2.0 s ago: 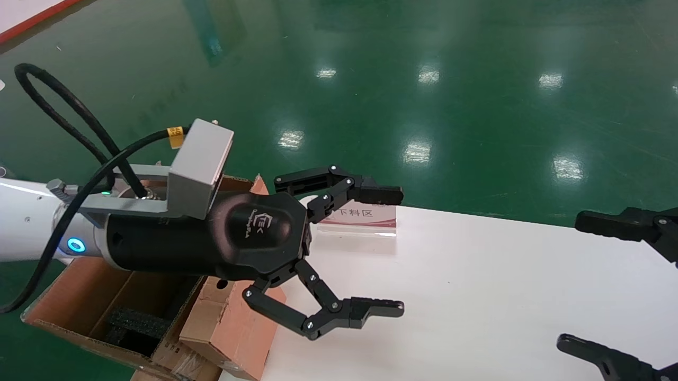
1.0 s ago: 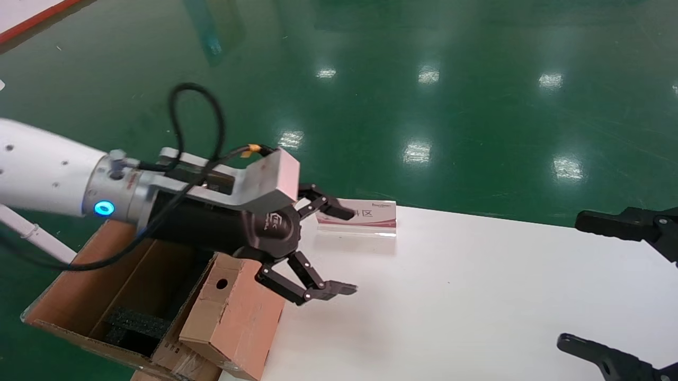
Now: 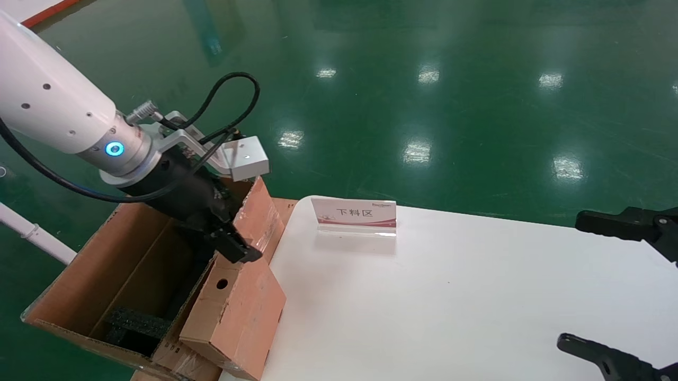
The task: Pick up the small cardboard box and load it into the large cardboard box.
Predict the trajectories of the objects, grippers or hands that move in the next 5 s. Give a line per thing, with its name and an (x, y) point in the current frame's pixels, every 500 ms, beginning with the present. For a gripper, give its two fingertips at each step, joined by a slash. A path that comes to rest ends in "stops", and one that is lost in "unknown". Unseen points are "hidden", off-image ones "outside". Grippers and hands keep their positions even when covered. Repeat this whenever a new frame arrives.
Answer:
small cardboard box: (233, 308) (233, 308) (233, 308) (233, 308) (232, 307) (232, 307) (231, 307) (230, 306) (236, 295) (231, 276) (176, 237)
robot's left gripper: (270, 246)/(258, 205) (243, 265)/(229, 225) (233, 293)/(219, 252) (235, 309)/(221, 267) (237, 315)/(223, 274) (238, 314)/(224, 274) (238, 313)/(224, 274) (237, 310)/(227, 279) (236, 302)/(231, 287) (253, 236)/(251, 232) (202, 105)/(199, 102)
robot's right gripper: outside/(673, 257) outside/(673, 257) outside/(673, 257) outside/(673, 257) outside/(673, 257) outside/(673, 257) outside/(671, 257) (655, 371)/(657, 265) (638, 341)/(641, 281) (644, 352)/(646, 274) outside/(664, 261)

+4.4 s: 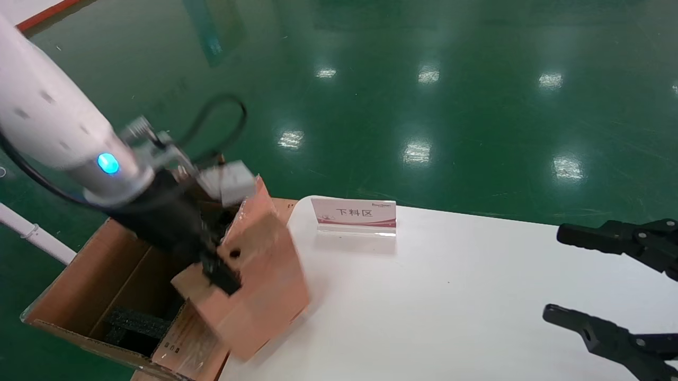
small cardboard box: (243, 284) (187, 245) (131, 205) (97, 194) (97, 223) (110, 241) (112, 250) (112, 244) (113, 243) (118, 246) (123, 249)
robot's left gripper: (250, 261)/(247, 256) (219, 118)/(217, 115) (137, 125)/(134, 122) (97, 178)/(95, 175) (100, 203)/(98, 201) (109, 221)/(107, 219) (108, 225)/(106, 224) (106, 220)/(103, 218) (109, 219)/(107, 217) (114, 222)/(111, 221) (119, 227)/(116, 225)
robot's right gripper: (641, 346)/(644, 277) (659, 377)/(661, 263) outside/(673, 257) stops

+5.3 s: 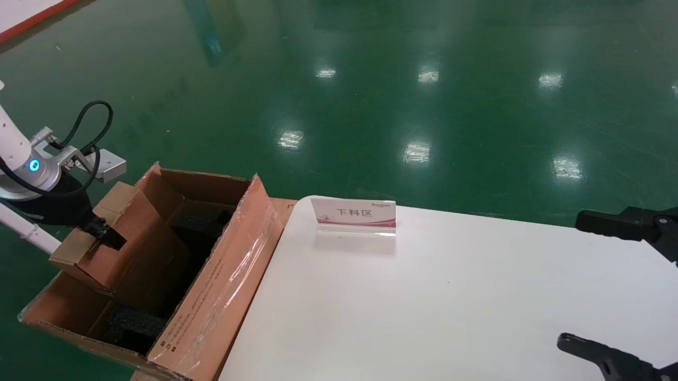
small cardboard box: (124, 252) (123, 260) (124, 261) (147, 269) (167, 282) (177, 294) stops
robot's left gripper: (118, 231)/(116, 229) (118, 242)/(115, 240) (118, 244)/(115, 242) (121, 247)/(110, 240) (137, 240)/(115, 225) (190, 201)/(164, 178) (226, 198)/(204, 168) (283, 216)/(268, 176) (346, 248)/(338, 194) (394, 278)/(390, 204) (395, 288)/(392, 193)

